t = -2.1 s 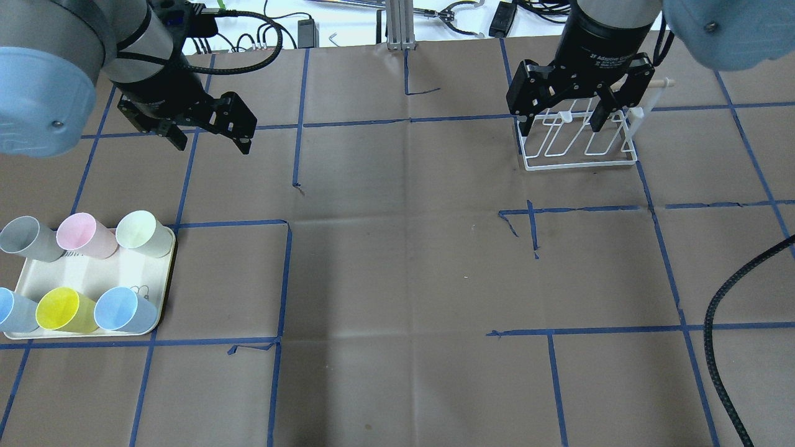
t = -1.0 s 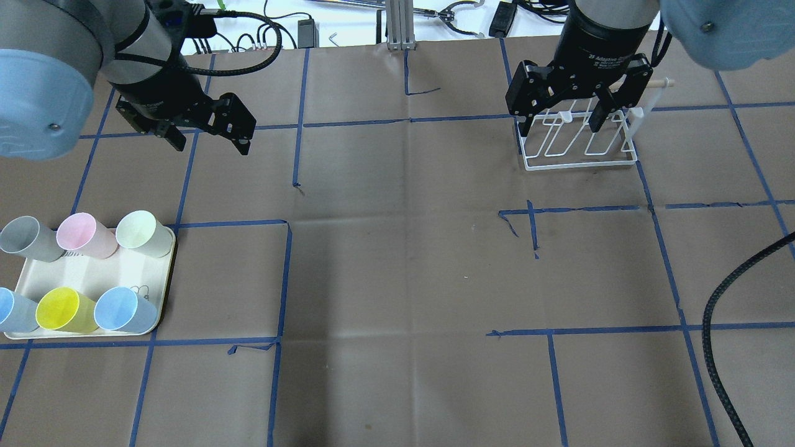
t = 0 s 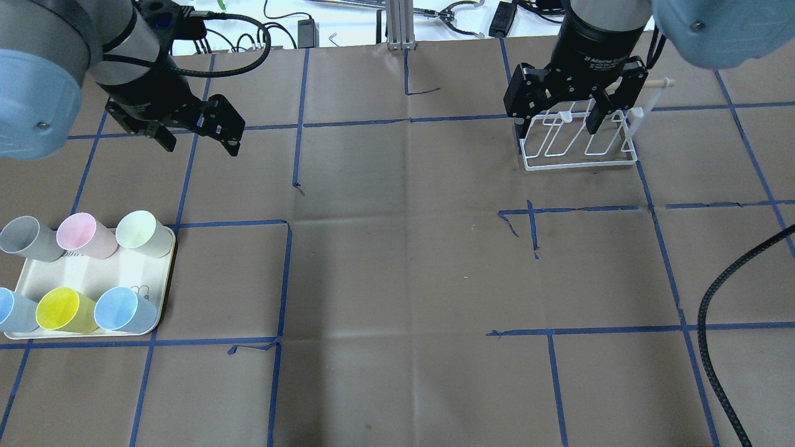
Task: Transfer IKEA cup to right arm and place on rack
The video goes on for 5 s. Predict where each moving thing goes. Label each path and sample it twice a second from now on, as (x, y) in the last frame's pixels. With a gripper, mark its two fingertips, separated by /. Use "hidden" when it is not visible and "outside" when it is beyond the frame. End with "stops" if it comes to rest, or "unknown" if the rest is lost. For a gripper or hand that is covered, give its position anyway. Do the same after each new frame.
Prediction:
white cup: (144, 233) (144, 233) (144, 233) (144, 233) (144, 233) (140, 238) (141, 242) (137, 234) (121, 219) (106, 203) (107, 183)
robot's left gripper: (154, 150)/(212, 153) (94, 182)/(149, 183) (91, 206)/(142, 207) (116, 237)/(163, 237) (128, 245)/(172, 244) (126, 240)/(170, 239) (130, 239)/(173, 238) (134, 236)/(170, 235) (154, 225)/(159, 224) (126, 199)/(127, 199) (119, 162)/(120, 162)

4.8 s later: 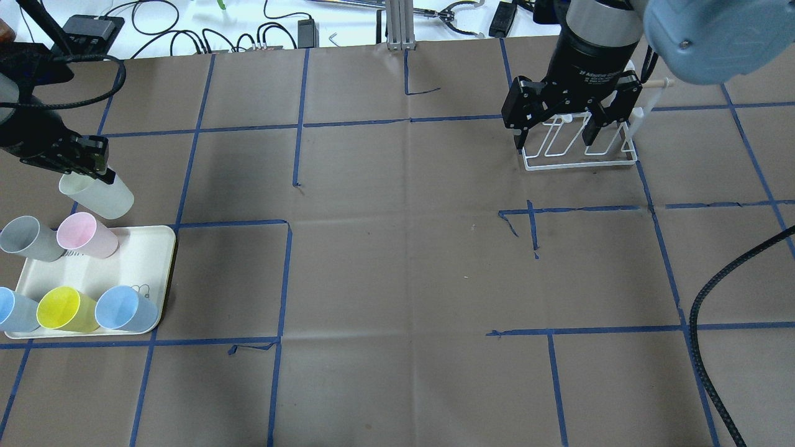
white cup: (97, 194) (122, 166) (253, 78) (301, 86) (348, 103) (379, 115) (389, 120) stops
robot's left gripper: (110, 179)/(111, 179) (168, 127)/(169, 127) (254, 76)/(255, 76) (309, 95)/(310, 96) (357, 122)/(357, 123) (378, 127)/(379, 127) (387, 135)/(388, 135) stops
robot's right gripper: (520, 145)/(582, 143) (498, 122)/(559, 131) (474, 124)/(529, 143) (444, 117)/(483, 157) (441, 94)/(459, 149) (447, 100)/(453, 156) (446, 114)/(451, 167) (439, 113)/(439, 168) (422, 104)/(422, 160) (408, 93)/(409, 148) (400, 82)/(402, 137)

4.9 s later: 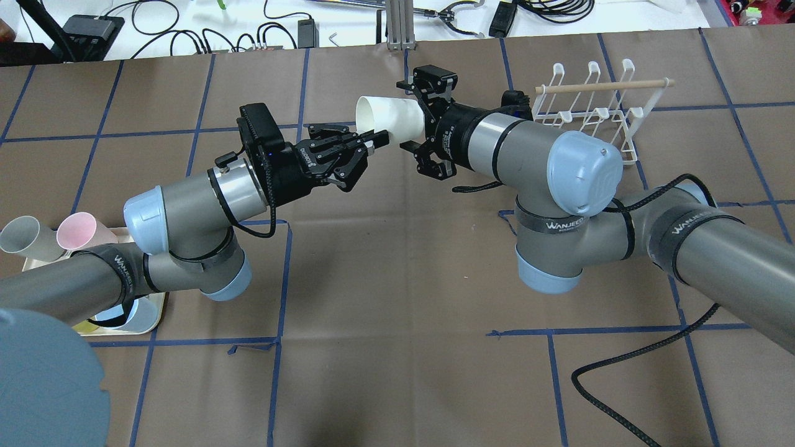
white cup: (390, 119) (388, 117) (386, 114) (386, 114) (388, 113) (404, 106) (445, 84) (486, 62) (525, 42) (544, 41) (555, 47)
robot's left gripper: (388, 133)/(388, 134) (387, 133)/(388, 133) (387, 130)/(388, 132) (379, 120)/(389, 131) (350, 110)/(375, 138) (304, 97)/(328, 124) (272, 51)/(300, 61) (250, 42)/(291, 33) (214, 101)/(266, 90) (166, 165)/(229, 158) (131, 189)/(193, 188)
robot's right gripper: (401, 83)/(402, 138) (398, 85)/(399, 133) (394, 90)/(396, 129) (394, 90)/(396, 129) (395, 89)/(397, 128) (413, 75)/(418, 112) (459, 43)/(477, 71) (500, 32)/(530, 45) (514, 1)/outside outside (543, 15)/(576, 9)

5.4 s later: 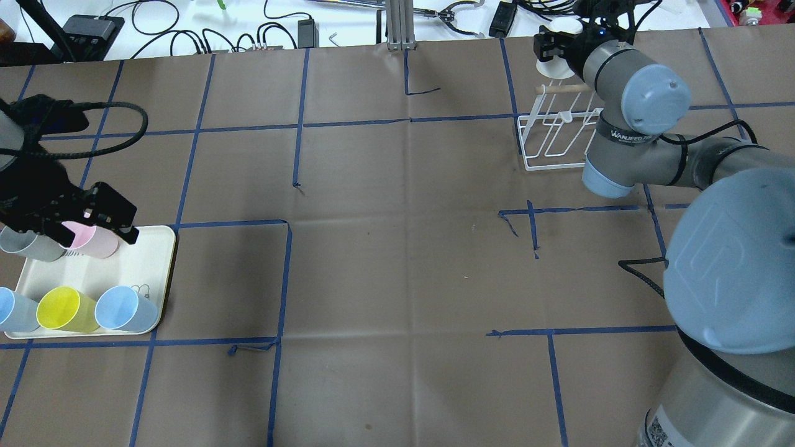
white cup: (555, 61) (553, 72) (550, 83) (550, 83) (550, 83) (550, 83) (550, 83) (550, 83) (550, 83) hidden hidden
light blue cup: (125, 310) (125, 310) (125, 310) (125, 310) (125, 310) (119, 303) (107, 287) (94, 271) (68, 201) (124, 122) (181, 57)
robot's left gripper: (75, 242)/(134, 239) (42, 298)/(103, 294) (73, 303)/(127, 299) (106, 310)/(155, 306) (115, 312)/(161, 308) (120, 310)/(154, 308) (135, 308)/(137, 308) (112, 270)/(113, 270) (82, 200)/(83, 200) (132, 118)/(133, 118) (186, 51)/(186, 52)
robot's right gripper: (543, 30)/(575, 24) (539, 44)/(579, 37) (537, 39)/(583, 32) (536, 27)/(583, 19) (513, 19)/(560, 15) (487, 17)/(528, 31) (481, 16)/(516, 42) (483, 24)/(513, 56) (482, 26)/(511, 59) (478, 23)/(498, 64) (452, 16)/(463, 65)

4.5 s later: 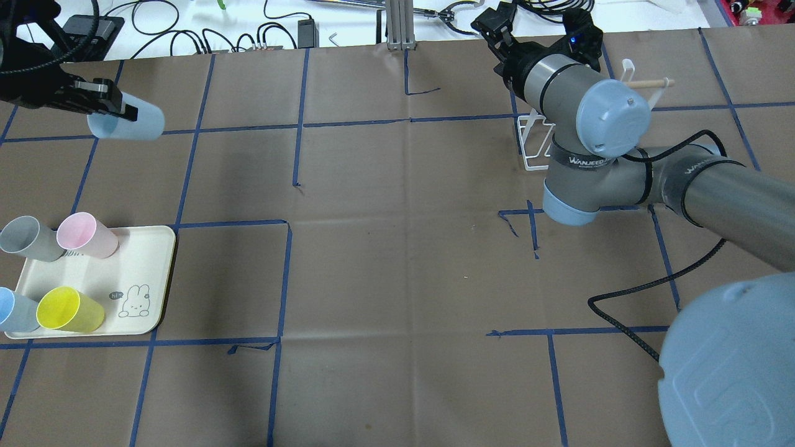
light blue cup: (127, 118) (184, 54) (232, 65) (290, 97) (325, 111) (336, 112) (340, 110) (342, 108) (337, 107) stops
robot's left gripper: (134, 114)/(135, 113) (188, 51)/(189, 51) (248, 82)/(249, 83) (294, 118)/(294, 119) (333, 135)/(333, 136) (349, 139)/(349, 140) (361, 139)/(362, 140) (339, 126)/(340, 127) stops
robot's right gripper: (477, 23)/(496, 64) (452, 16)/(462, 64) (451, 6)/(455, 58) (447, 6)/(448, 59) (439, 16)/(436, 68) (415, 36)/(415, 86) (390, 50)/(393, 99) (390, 61)/(394, 109) (390, 68)/(393, 116) (380, 70)/(384, 118) (364, 71)/(369, 119)

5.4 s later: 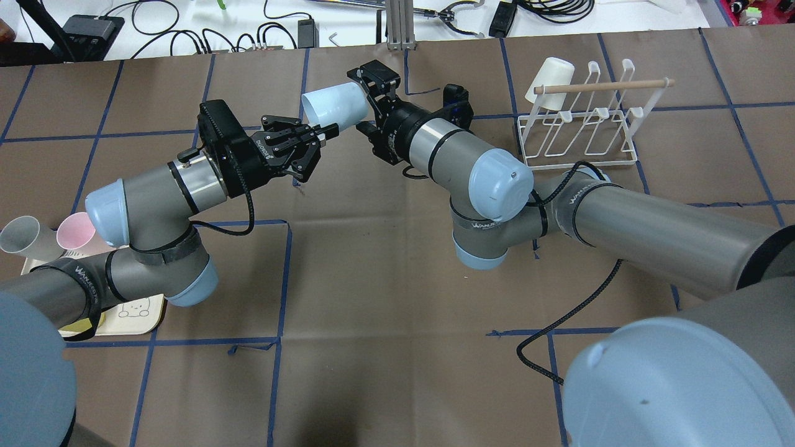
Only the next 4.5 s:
light blue cup: (335, 107) (335, 107) (335, 107) (335, 107) (334, 107) (334, 108) (334, 108) (334, 109) (345, 100) (356, 91)
robot's left gripper: (337, 126)/(338, 127) (337, 126)/(338, 127) (337, 126)/(338, 127) (338, 126)/(338, 127) (338, 126)/(338, 127) (338, 126)/(338, 127) (331, 120)/(342, 133) (302, 107)/(331, 138) (240, 90)/(270, 116) (200, 60)/(235, 71)
robot's right gripper: (353, 73)/(360, 122) (342, 72)/(350, 120) (339, 74)/(347, 122) (339, 76)/(347, 124) (338, 79)/(345, 120) (337, 84)/(343, 118) (337, 84)/(344, 118) (337, 84)/(344, 119) (339, 82)/(345, 117) (376, 55)/(380, 90)

